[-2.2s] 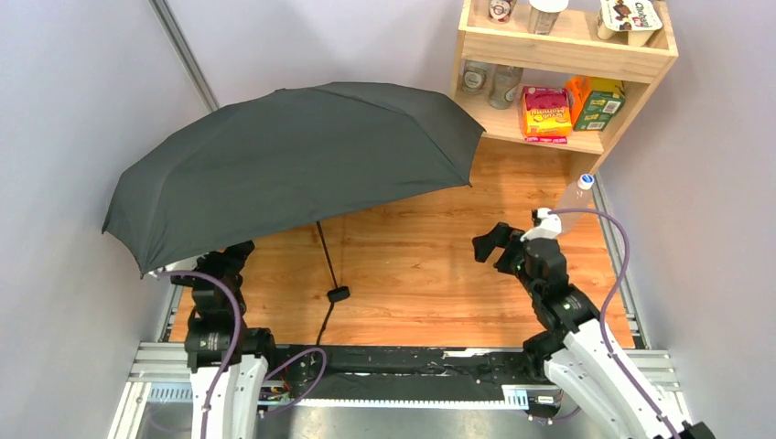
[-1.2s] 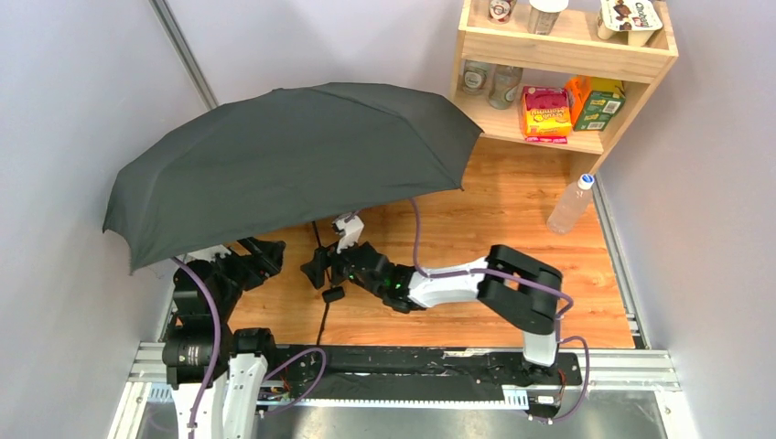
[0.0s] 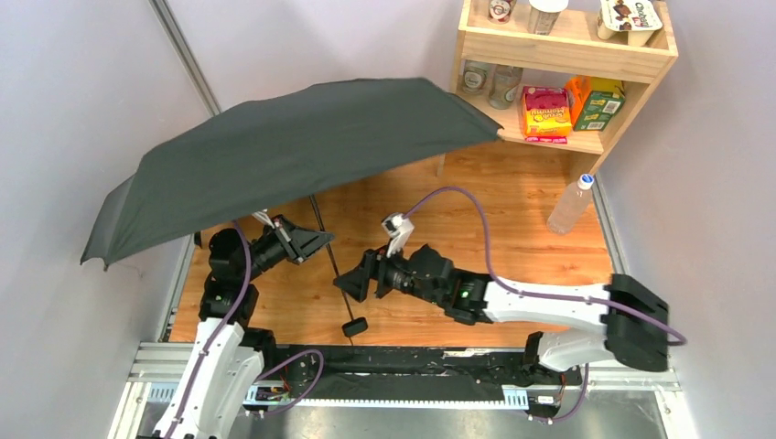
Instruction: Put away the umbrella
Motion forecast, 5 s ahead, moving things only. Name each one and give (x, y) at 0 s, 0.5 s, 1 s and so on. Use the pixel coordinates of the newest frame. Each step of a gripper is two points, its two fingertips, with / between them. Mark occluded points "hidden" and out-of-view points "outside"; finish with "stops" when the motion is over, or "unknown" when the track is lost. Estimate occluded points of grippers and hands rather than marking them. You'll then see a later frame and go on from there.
black folding umbrella: (292, 163) (319, 176) (324, 194) (338, 210) (340, 212) (330, 214) (305, 197) (296, 179) (296, 167) (302, 169) (314, 168)
robot's left gripper: (333, 234)/(333, 234) (346, 248)/(346, 248) (341, 255)/(343, 255) (347, 258)/(349, 265) (343, 260)/(343, 272) (353, 263)/(353, 269) (340, 258)/(340, 258) (338, 255)/(338, 255) (339, 252)/(339, 252) (335, 261)/(335, 261) (338, 258)/(338, 258)
robot's right gripper: (335, 280)/(355, 269) (307, 191)/(342, 191) (323, 211)/(325, 210) (333, 188)/(334, 187) (340, 198)/(341, 197) (314, 197)/(315, 196) (308, 143)/(327, 145) (306, 109)/(319, 115) (300, 106)/(302, 107) (320, 146)/(323, 147) (318, 147)/(321, 148)

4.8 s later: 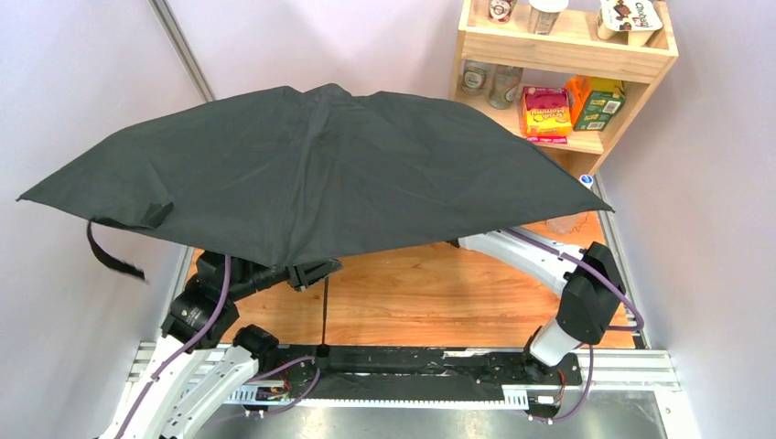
black folding umbrella: (313, 177) (315, 155) (319, 115) (320, 151) (327, 157) (327, 166) (343, 219) (367, 173) (380, 222) (393, 227) (402, 214)
robot's left gripper: (340, 261)/(340, 261) (336, 257)/(341, 260) (338, 284)/(338, 285) (341, 249)/(341, 249) (332, 273)/(340, 275) (343, 265)/(343, 265) (344, 246)/(344, 246) (330, 271)/(341, 278) (260, 304)/(260, 333) (348, 234)/(348, 245) (341, 222)/(347, 226)
robot's right gripper: (318, 147)/(320, 148) (322, 145)/(325, 146) (325, 88)/(328, 90) (311, 184)/(315, 185) (314, 174)/(317, 174) (314, 168)/(317, 169) (320, 229)/(324, 228) (346, 187)/(350, 187) (360, 211)/(363, 208) (357, 218)/(359, 215) (360, 228)/(362, 225)

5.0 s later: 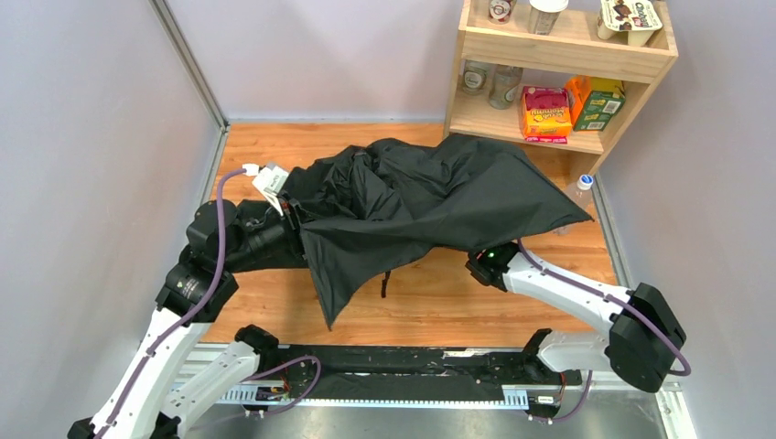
black folding umbrella: (403, 212) (410, 225) (415, 235) (406, 238) (398, 238) (384, 240) (376, 233) (385, 232) (395, 240) (386, 245) (383, 245)
robot's left gripper: (340, 223)/(348, 228) (274, 243)/(289, 265) (336, 223)/(348, 235) (355, 210)/(364, 222) (352, 204)/(352, 204) (345, 205)/(345, 205) (346, 208)/(346, 208) (325, 209)/(338, 213) (311, 223)/(322, 229) (354, 204)/(360, 210) (360, 208)/(361, 209)
robot's right gripper: (362, 227)/(364, 224) (377, 245)/(379, 240) (378, 255)/(379, 248) (367, 256)/(368, 250) (363, 254)/(364, 248) (362, 261)/(374, 240) (346, 223)/(361, 205) (346, 226)/(350, 218) (361, 236)/(363, 228) (353, 242)/(352, 234) (355, 247)/(356, 240)

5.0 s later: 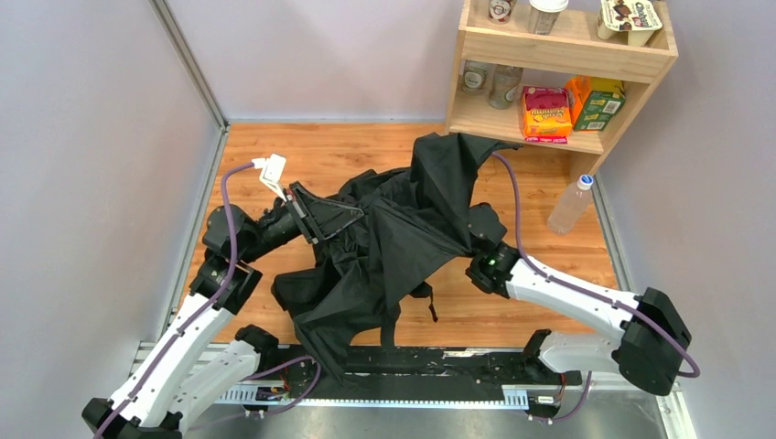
black folding umbrella: (383, 245) (385, 249) (383, 252) (383, 250) (376, 248) (349, 250) (322, 248) (319, 246) (312, 263) (291, 255) (291, 248)
robot's left gripper: (360, 208)/(361, 209) (365, 211)/(366, 212) (310, 221)/(322, 232) (347, 214)/(356, 220) (355, 211)/(356, 212) (330, 209)/(333, 212) (315, 209)/(319, 210) (307, 202)/(312, 203) (322, 210)/(327, 210) (295, 205)/(300, 202) (295, 198)/(300, 194)
robot's right gripper: (356, 249)/(358, 238) (356, 269)/(356, 261) (352, 262)/(352, 257) (351, 264)/(351, 260) (353, 270)/(354, 251) (406, 284)/(424, 268) (385, 303)/(397, 277) (382, 292)/(382, 292) (416, 214)/(423, 211) (412, 255)/(443, 234) (348, 277)/(374, 246)

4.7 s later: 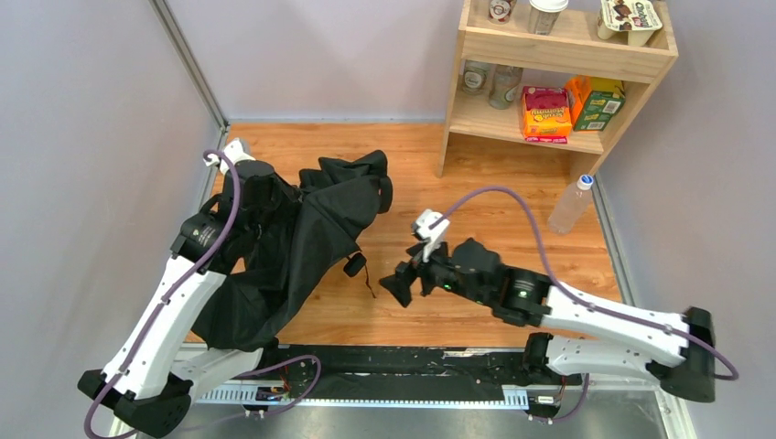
black folding umbrella: (291, 246) (291, 250) (291, 249) (307, 252) (328, 254) (356, 245) (360, 238) (366, 252) (363, 265) (360, 263) (356, 261)
robot's left gripper: (293, 195)/(298, 191) (299, 201)/(304, 197) (308, 199)/(313, 195) (309, 193)/(315, 190) (312, 184)/(332, 182) (334, 241)/(339, 250) (370, 221)/(373, 225) (342, 226)/(350, 241) (339, 221)/(351, 230) (353, 217)/(361, 227) (364, 214)/(364, 214)
robot's right gripper: (380, 281)/(406, 252) (328, 262)/(355, 230) (319, 269)/(342, 234) (328, 236)/(338, 226) (352, 240)/(361, 233) (382, 220)/(389, 213) (364, 247)/(370, 239) (373, 258)/(377, 249) (369, 269)/(371, 258) (359, 267)/(361, 257) (360, 265)/(363, 254)

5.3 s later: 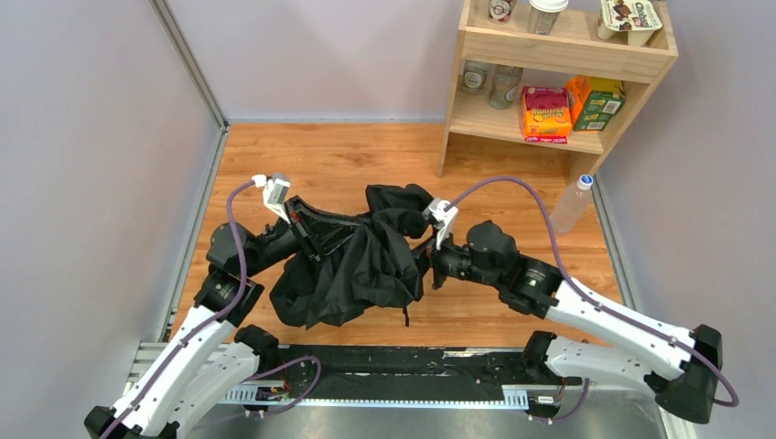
black folding umbrella: (354, 260) (343, 253) (332, 246) (334, 249) (322, 235) (312, 218) (301, 211) (305, 214) (331, 231) (352, 249) (352, 252)
robot's left gripper: (358, 220)/(359, 222) (324, 214)/(327, 218) (315, 215)/(319, 218) (313, 228)/(316, 232) (300, 207)/(305, 209) (291, 183)/(297, 184) (275, 179)/(281, 180) (273, 186)/(279, 186) (308, 196)/(312, 197) (336, 213)/(339, 216) (335, 214)/(338, 218)
robot's right gripper: (388, 281)/(408, 255) (416, 288)/(427, 274) (380, 258)/(386, 259) (399, 244)/(399, 243) (398, 303)/(422, 279) (329, 248)/(367, 251) (374, 267)/(381, 267) (359, 271)/(372, 265) (343, 323)/(359, 301) (440, 295)/(458, 268) (409, 278)/(418, 271)

